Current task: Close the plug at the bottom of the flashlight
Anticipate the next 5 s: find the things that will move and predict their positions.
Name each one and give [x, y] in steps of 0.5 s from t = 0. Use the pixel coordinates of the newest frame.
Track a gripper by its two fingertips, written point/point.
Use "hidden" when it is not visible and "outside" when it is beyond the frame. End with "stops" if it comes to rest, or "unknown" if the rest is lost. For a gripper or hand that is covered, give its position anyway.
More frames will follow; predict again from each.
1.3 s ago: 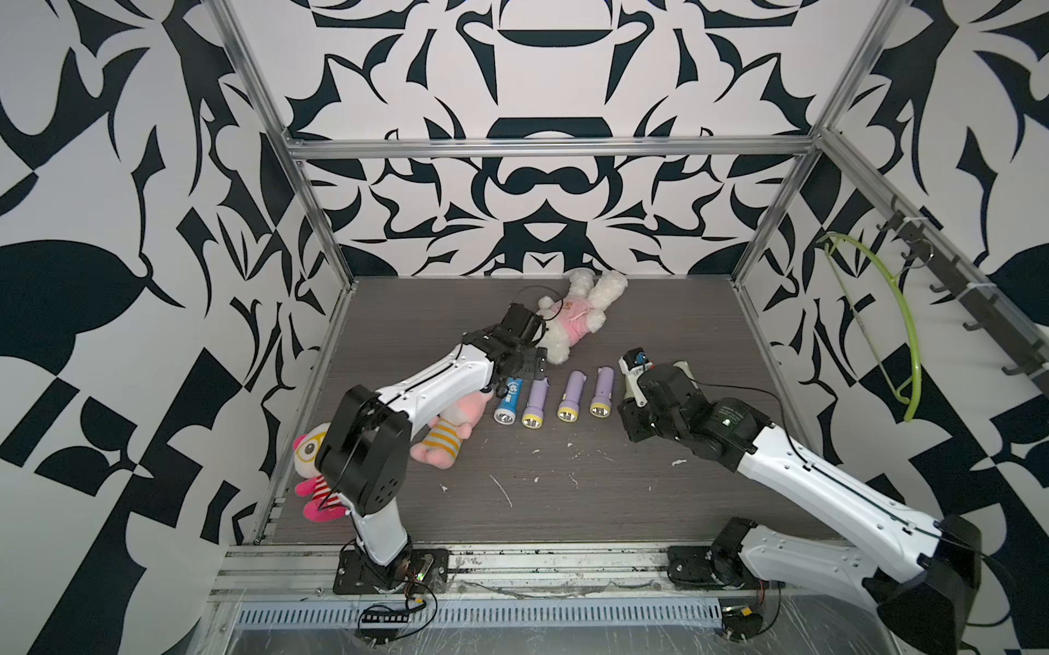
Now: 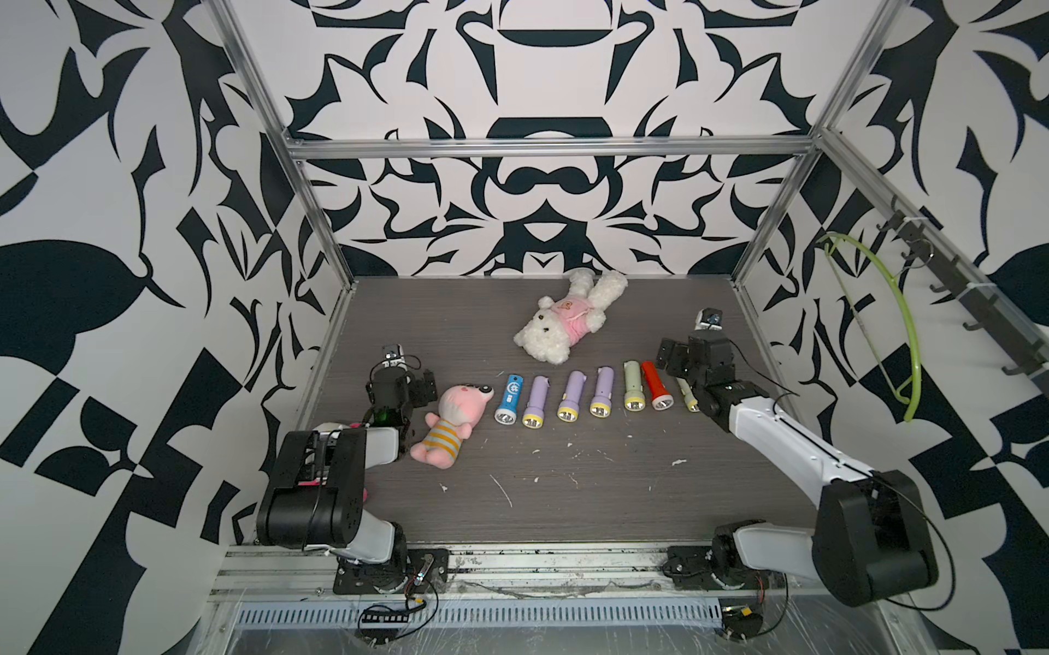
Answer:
red flashlight: [656, 385] [651, 385] [644, 386] [643, 400] stops
right gripper: [659, 359]/[665, 342] [653, 365]/[656, 349] [645, 349]/[648, 335] [654, 373]/[658, 358] [668, 378]/[673, 361] [648, 344]/[670, 359] [618, 347]/[643, 364] [654, 393]/[664, 383] [654, 389]/[665, 381] stops

